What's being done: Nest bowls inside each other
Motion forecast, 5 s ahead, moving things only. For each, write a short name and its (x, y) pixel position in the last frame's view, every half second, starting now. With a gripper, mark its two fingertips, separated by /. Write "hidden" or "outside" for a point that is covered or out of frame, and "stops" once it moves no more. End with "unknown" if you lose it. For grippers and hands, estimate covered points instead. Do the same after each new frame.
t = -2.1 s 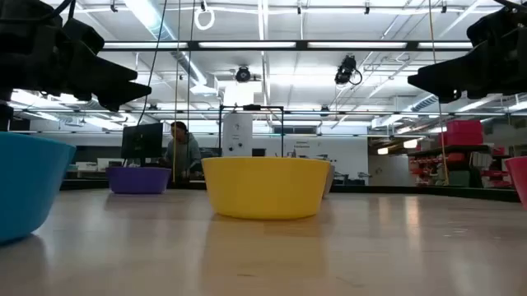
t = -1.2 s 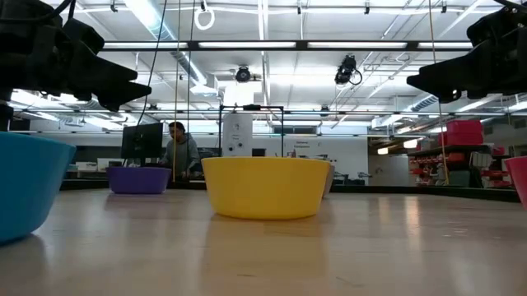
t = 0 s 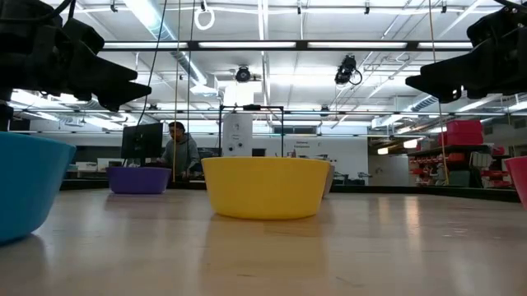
yellow bowl: (265, 187) (265, 187) (265, 187) (265, 187) (265, 187) (265, 187) (265, 187) (265, 187) (266, 186) (266, 178) (253, 170)
robot's left gripper: (151, 93)/(137, 79) (153, 89)/(142, 74) (153, 93)/(145, 78) (152, 105)/(143, 92) (153, 107)/(144, 95) (152, 106)/(140, 94) stops
robot's right gripper: (420, 72)/(406, 82) (430, 59)/(410, 72) (430, 30)/(412, 54) (412, 54)/(402, 70) (380, 56)/(372, 76) (291, 74)/(289, 95) (292, 113)/(295, 135) (289, 161)/(296, 176) (285, 165)/(290, 176) (291, 190)/(293, 194) (266, 179)/(266, 179)

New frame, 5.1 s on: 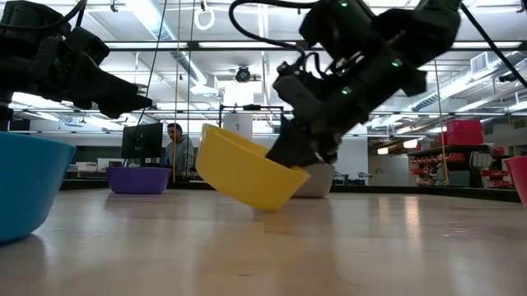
yellow bowl: (250, 169) (244, 127) (265, 134) (287, 141) hidden hidden hidden hidden hidden hidden hidden
robot's right gripper: (260, 171)/(260, 171) (256, 126)/(256, 126) (289, 108)/(289, 108) (303, 136)/(303, 136) (306, 149)/(306, 149) (302, 155)/(308, 155) (285, 140)/(297, 142) (272, 91)/(279, 103) (397, 54)/(397, 85) (491, 67)/(489, 102) outside

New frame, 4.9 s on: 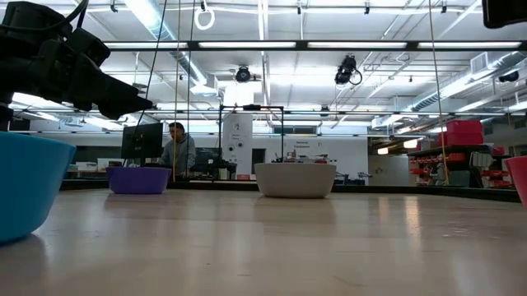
red bowl: (522, 183) (522, 183) (522, 183) (522, 183) (520, 183) (516, 184) (452, 167) (357, 145) (325, 137) (308, 133) (299, 136)
robot's right gripper: outside outside outside outside outside outside (481, 147)/(481, 147) (369, 130)/(369, 130) (331, 129)/(331, 129) (314, 119)/(314, 119) (316, 128)/(316, 128)

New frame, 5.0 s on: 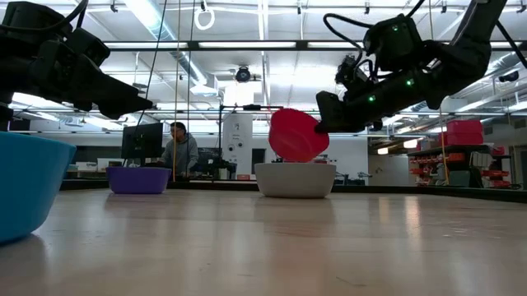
red bowl: (299, 136) (298, 143) (296, 152) (299, 158) (306, 167) (307, 174) hidden hidden hidden hidden hidden
robot's left gripper: (151, 108)/(137, 97) (151, 108)/(137, 97) (151, 108)/(137, 97) (151, 108)/(137, 97) (151, 108)/(137, 97) (151, 108)/(137, 97) (151, 108)/(137, 97) (151, 127)/(143, 120) (149, 136)/(147, 131) (141, 162)/(144, 160) (137, 173)/(143, 175)
robot's right gripper: (316, 128)/(316, 128) (313, 138)/(313, 138) (311, 149)/(311, 149) (311, 151)/(311, 151) (320, 161)/(320, 161) (318, 161)/(322, 163) (297, 144)/(307, 147) (275, 44)/(279, 54) (317, 39)/(321, 46) (338, 43)/(344, 52) (341, 43)/(346, 52)

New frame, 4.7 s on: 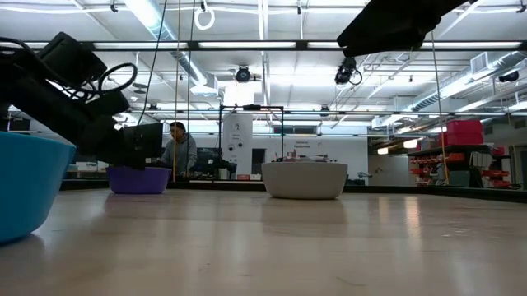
purple bowl: (138, 180) (136, 179) (140, 171) (172, 130) (205, 92) (260, 103) (291, 90) (290, 94) stops
robot's left gripper: (138, 168)/(143, 168) (139, 175)/(144, 177) (150, 167)/(150, 167) (179, 105)/(179, 105) (204, 62)/(204, 62) (259, 85)/(259, 85) (289, 69)/(289, 68) (288, 74)/(288, 74) stops
robot's right gripper: (340, 43)/(346, 53) (341, 44)/(346, 53) (341, 43)/(346, 53) (341, 44)/(346, 53) (342, 43)/(347, 52) (407, 42)/(412, 47) (431, 48)/(436, 54) (446, 32)/(446, 43) (506, 61)/(484, 84) outside/(503, 40) outside

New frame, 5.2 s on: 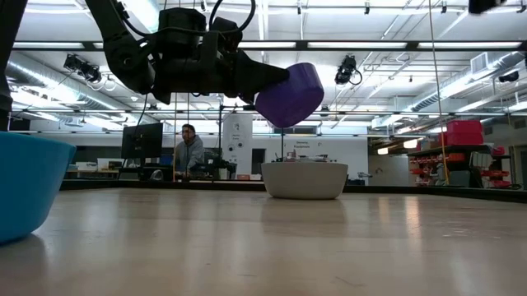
purple bowl: (290, 95) (290, 95) (290, 95) (291, 99) (299, 116) (309, 136) (314, 156) (308, 164) (309, 169) (302, 155) (305, 174)
robot's left gripper: (289, 74)/(289, 74) (289, 75)/(288, 75) (289, 74)/(289, 74) (288, 75)/(288, 75) (287, 93)/(287, 93) (323, 125)/(323, 125) (316, 147)/(316, 147) (309, 161)/(309, 161) (311, 168)/(311, 168) (309, 173)/(310, 172) (313, 150)/(314, 146)
robot's right gripper: outside outside outside (425, 68)/(409, 75) (405, 88)/(397, 93) (406, 89)/(396, 95) (409, 96)/(397, 103) (409, 92)/(396, 101) (409, 91)/(395, 101) (411, 93)/(397, 104) (410, 95)/(398, 104)

